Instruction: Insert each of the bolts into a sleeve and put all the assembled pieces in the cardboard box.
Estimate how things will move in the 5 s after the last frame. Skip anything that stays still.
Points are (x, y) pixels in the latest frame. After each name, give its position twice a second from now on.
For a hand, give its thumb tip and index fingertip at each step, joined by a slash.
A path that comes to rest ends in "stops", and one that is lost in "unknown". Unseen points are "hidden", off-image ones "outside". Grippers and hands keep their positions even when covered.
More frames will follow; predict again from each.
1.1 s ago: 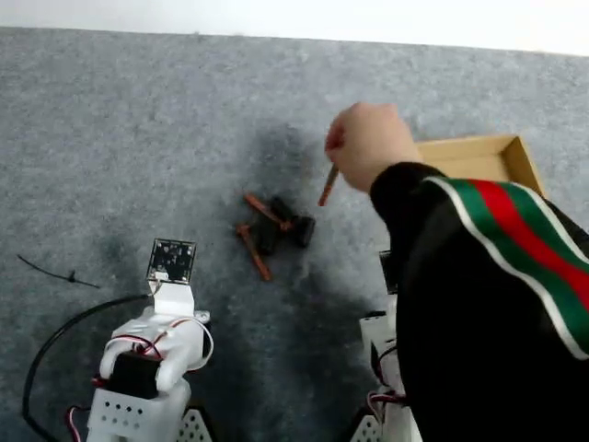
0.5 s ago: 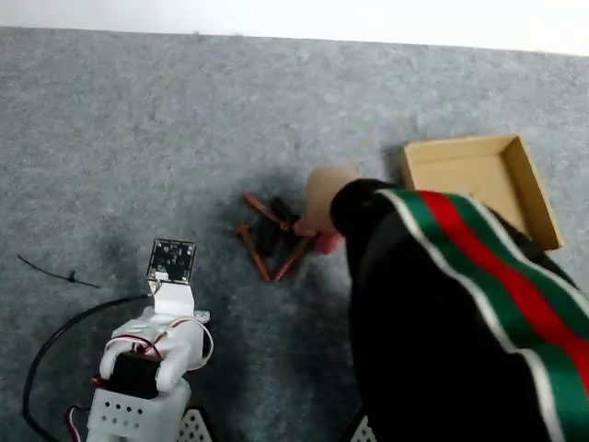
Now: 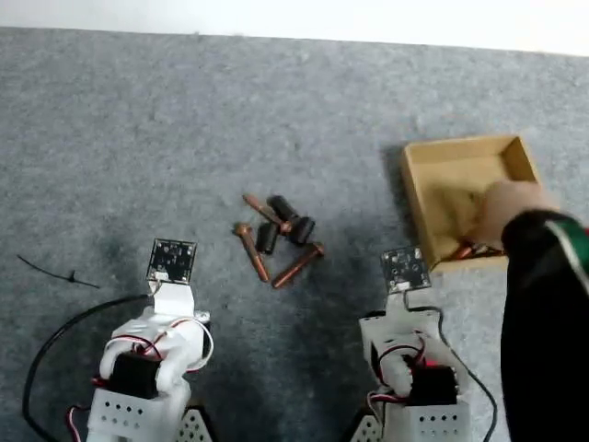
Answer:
copper bolt: (470, 248) (357, 173) (284, 214) (262, 206) (242, 199) (231, 190) stops
copper bolt: (491, 251) hidden hidden hidden (494, 251) hidden (440, 218) (333, 174) (311, 188) (293, 199) (293, 199)
black sleeve: (480, 246) (359, 166) hidden hidden (283, 245) stops
black sleeve: hidden hidden hidden hidden (504, 249) hidden (444, 218) (334, 175) (284, 198) (245, 216) (245, 216)
hand on the right: (467, 239)/(480, 234) (358, 150)/(357, 138) (271, 208)/(268, 192) (325, 176)/(319, 155) (494, 203)/(498, 188) (483, 254)/(496, 242) (433, 232)/(444, 205) (341, 172)/(350, 156) (316, 191)/(318, 176) (313, 203)/(305, 188) (378, 191)/(354, 175)

